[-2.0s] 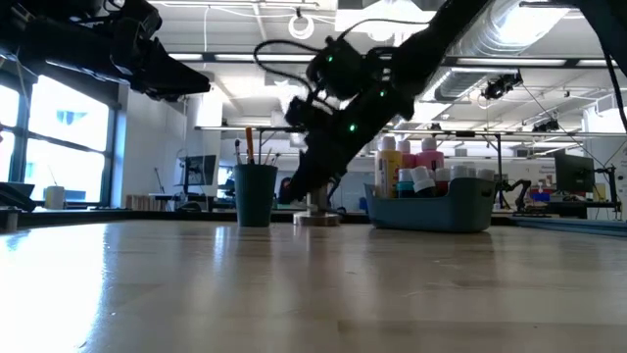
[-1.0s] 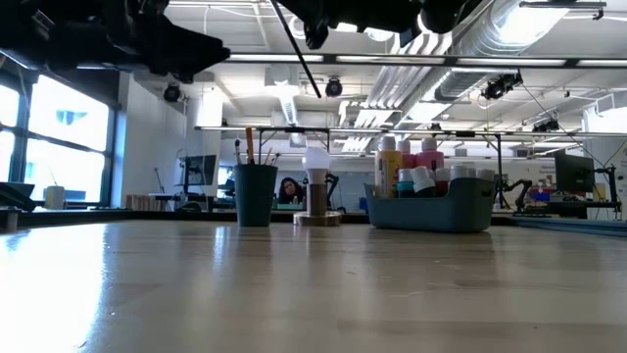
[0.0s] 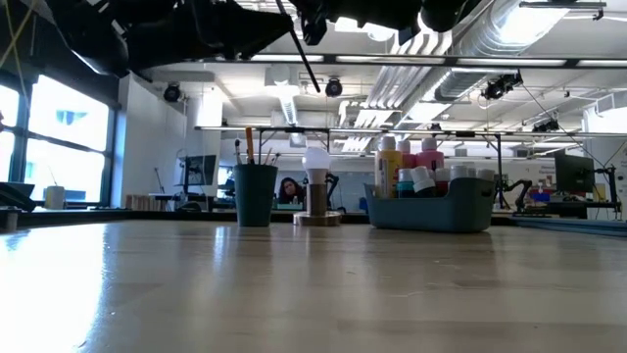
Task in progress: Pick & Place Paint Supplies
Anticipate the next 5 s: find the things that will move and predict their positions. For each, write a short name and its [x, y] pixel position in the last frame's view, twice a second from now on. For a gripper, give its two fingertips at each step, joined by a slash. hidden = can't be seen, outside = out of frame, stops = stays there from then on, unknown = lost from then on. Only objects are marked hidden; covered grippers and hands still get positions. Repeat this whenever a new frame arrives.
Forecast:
thin black paintbrush: [297, 43] [297, 43] [296, 44] [296, 45] [283, 64] [270, 83] [258, 116] [247, 152] [245, 165] [244, 178] [243, 183]
robot's left gripper: [293, 4]/outside [296, 2]/outside outside [294, 0]/outside [294, 19]/[294, 19] [275, 48]/[275, 48] [251, 93]/[252, 93] [249, 121]/[250, 120] [253, 139]/[254, 138] [250, 140]/[255, 136] [240, 93]/[244, 88]
robot's right gripper: outside outside outside outside outside [346, 26]/[344, 29] [349, 75]/[349, 76] [346, 74]/[346, 75] [345, 74]/[345, 74] [345, 74]/[345, 74] [349, 58]/[348, 58]

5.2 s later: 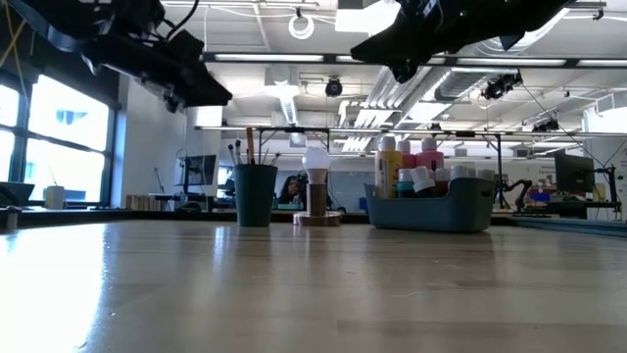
robot's left gripper: [227, 87]/[231, 82] [224, 91]/[226, 87] [219, 70]/[219, 69] [197, 55]/[197, 55] [177, 38]/[177, 38] [173, 38]/[173, 38] [173, 38]/[173, 38] [167, 37]/[167, 37] [157, 42]/[157, 42] stops
robot's right gripper: [351, 53]/[351, 53] [371, 45]/[371, 45] [390, 50]/[390, 50] [420, 60]/[420, 60] [456, 42]/[456, 42] [474, 48]/[474, 48] [487, 32]/[487, 32] [491, 42]/[491, 42] [491, 45]/[491, 45] [491, 45]/[491, 45] [486, 60]/[486, 60]

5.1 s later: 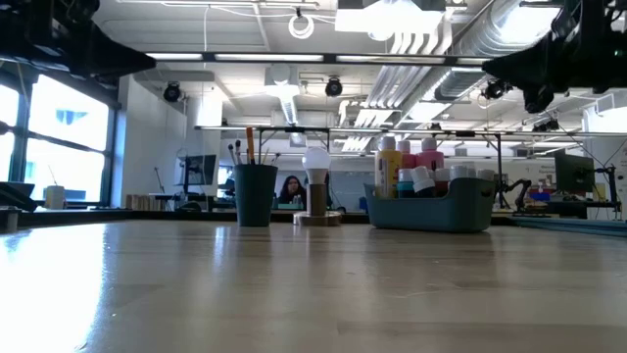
robot's left gripper: [154, 44]/[154, 44] [153, 47]/[153, 47] [152, 57]/[152, 57] [158, 85]/[158, 85] [154, 89]/[154, 89] stops
robot's right gripper: [483, 65]/[483, 66] [485, 87]/[485, 87] [486, 92]/[486, 92] stops

